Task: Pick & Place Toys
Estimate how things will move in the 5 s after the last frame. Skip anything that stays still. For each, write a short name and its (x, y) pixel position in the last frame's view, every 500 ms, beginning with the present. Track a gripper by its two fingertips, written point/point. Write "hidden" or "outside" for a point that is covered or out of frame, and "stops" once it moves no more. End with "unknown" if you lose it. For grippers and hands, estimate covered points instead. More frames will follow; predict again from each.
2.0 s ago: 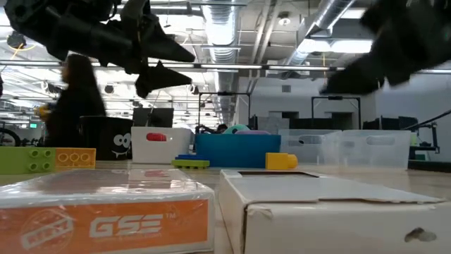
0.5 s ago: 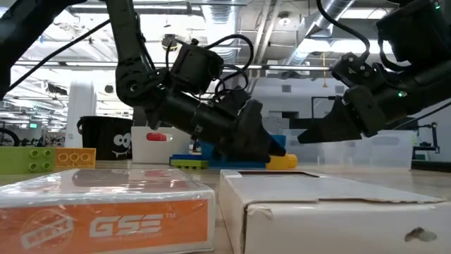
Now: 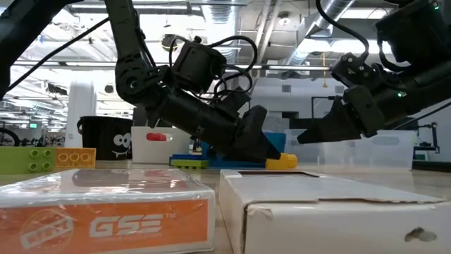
yellow rounded toy block: (281, 161) (281, 162) (281, 161) (281, 161) (281, 161) (283, 161) (299, 158) (307, 162) stops
robot's left gripper: (264, 157)/(277, 155) (274, 155)/(283, 152) (260, 161)/(270, 161) (262, 152)/(272, 150) (270, 144)/(280, 142) (269, 150)/(280, 149) (278, 168)/(284, 167) (280, 171)/(284, 170) (286, 173)/(290, 173) stops
robot's right gripper: (297, 141)/(304, 142) (297, 141)/(304, 142) (297, 141)/(304, 142) (297, 140)/(305, 142) (297, 140)/(305, 142) (297, 140)/(305, 142) (297, 140)/(305, 142) (297, 140)/(305, 145) (295, 132)/(301, 143) (313, 159)/(326, 150) (315, 174)/(320, 161)

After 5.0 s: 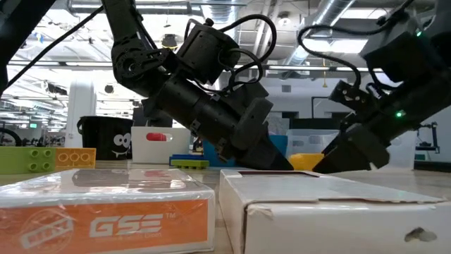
yellow rounded toy block: (306, 162) (303, 162) (302, 162) (299, 161) (296, 156) (293, 151) (296, 85) (292, 59) (278, 57) (256, 46) (233, 62)
robot's left gripper: (286, 173)/(290, 172) (285, 174)/(289, 173) (285, 174)/(289, 174) (285, 174)/(289, 174) (285, 174)/(289, 173) (285, 174)/(289, 173) (285, 176)/(289, 175) (258, 99)/(260, 96) (179, 21)/(179, 19) (170, 58)/(171, 55) (181, 69)/(185, 49)
robot's right gripper: (315, 174)/(320, 161) (323, 177)/(318, 167) (308, 164)/(322, 160) (296, 163)/(313, 162) (296, 163)/(311, 162) (300, 159)/(304, 159) (295, 84)/(299, 88) (298, 54)/(302, 58) (280, 55)/(282, 60) (265, 44)/(264, 49) (234, 78)/(234, 77)

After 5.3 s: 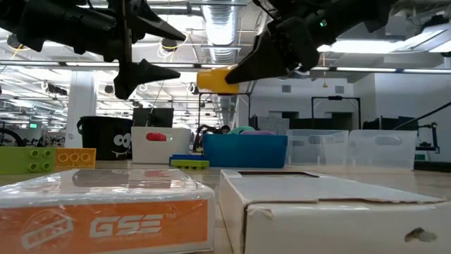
yellow rounded toy block: (218, 80) (216, 73) (214, 68) (209, 56) (208, 56) (208, 60) (206, 72) (192, 91) (167, 124) hidden hidden
robot's left gripper: (180, 74)/(185, 40) (189, 81)/(195, 45) (208, 76)/(215, 37) (208, 76)/(215, 39) (208, 76)/(215, 44) (210, 68)/(214, 51) (207, 76)/(211, 62) (186, 92)/(194, 90) (161, 116)/(172, 119) (185, 128)/(196, 120) (187, 127)/(194, 121)
robot's right gripper: (226, 80)/(226, 78) (222, 67)/(223, 66) (222, 68)/(223, 67) (217, 57)/(219, 57) (215, 49)/(217, 50) (215, 50)/(218, 50) (213, 43)/(218, 46) (227, 42)/(238, 40) (237, 42)/(246, 45) (241, 46)/(249, 48) (251, 61)/(257, 62)

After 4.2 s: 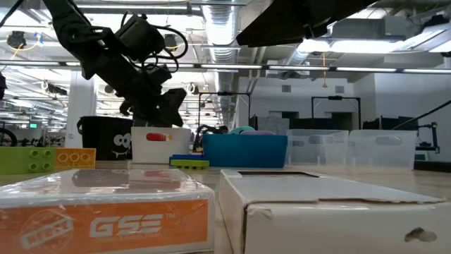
white plastic basket: (161, 145) (161, 145) (161, 144) (153, 144) (151, 145) (158, 141) (162, 136) (149, 131) (146, 135) (152, 138) (159, 141)
robot's left gripper: (169, 124)/(182, 124) (188, 130)/(195, 118) (175, 134)/(184, 134) (159, 134)/(162, 144) (165, 139)/(162, 146) (163, 143)/(162, 144) (167, 144)/(166, 144) (163, 120)/(163, 120) (153, 127)/(153, 127) (158, 136)/(157, 136) (170, 124)/(169, 126)
robot's right gripper: (238, 42)/(247, 45) (246, 54)/(253, 55) (251, 62)/(257, 62) (249, 63)/(256, 64) (249, 65)/(256, 65) (249, 64)/(256, 65) (249, 64)/(256, 65) (246, 60)/(254, 62) (236, 59)/(246, 63) stops

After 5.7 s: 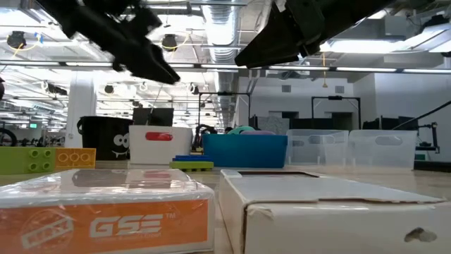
long orange toy brick: (71, 158) (71, 158) (72, 158) (73, 158) (77, 156) (100, 134) (130, 58) (145, 26) (169, 21) (178, 7) (186, 6)
robot's left gripper: (180, 80)/(175, 83) (98, 109)/(97, 103) (57, 150)/(61, 146) (49, 171)/(52, 170) (52, 169)/(55, 169) (84, 157)/(84, 154) (115, 64)/(109, 50) (126, 45)/(120, 27) (154, 19)/outside (157, 18)/outside (167, 18)/outside
robot's right gripper: (236, 62)/(245, 65) (235, 59)/(244, 64) (235, 60)/(245, 65) (235, 60)/(245, 64) (235, 60)/(245, 64) (237, 60)/(244, 61) outside/(223, 5) outside outside/(200, 4) (212, 2)/(202, 14) outside/(199, 1)

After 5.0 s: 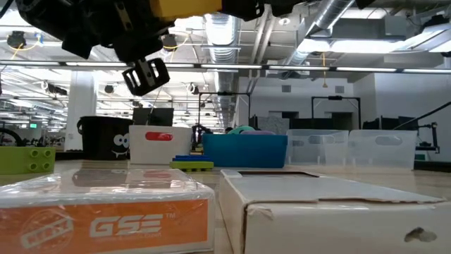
long orange toy brick: (186, 6) (185, 1) (183, 1) (184, 1) (193, 6) (251, 26) (331, 52) (364, 86) (371, 116) (373, 141) (373, 160)
robot's left gripper: (167, 18)/outside (174, 5)/outside (175, 6)/outside (174, 5)/outside (186, 25)/outside (171, 37)/outside (212, 63)/(201, 38) (215, 56)/(203, 32) (230, 32)/(226, 13) (225, 46)/(227, 32) (180, 102)/(184, 104)
robot's right gripper: outside/(199, 1) outside outside outside outside (250, 15)/(248, 18) (338, 42)/(345, 42) (356, 83)/(367, 82) (361, 98)/(376, 96) (315, 75)/(324, 74) (286, 69)/(283, 72)

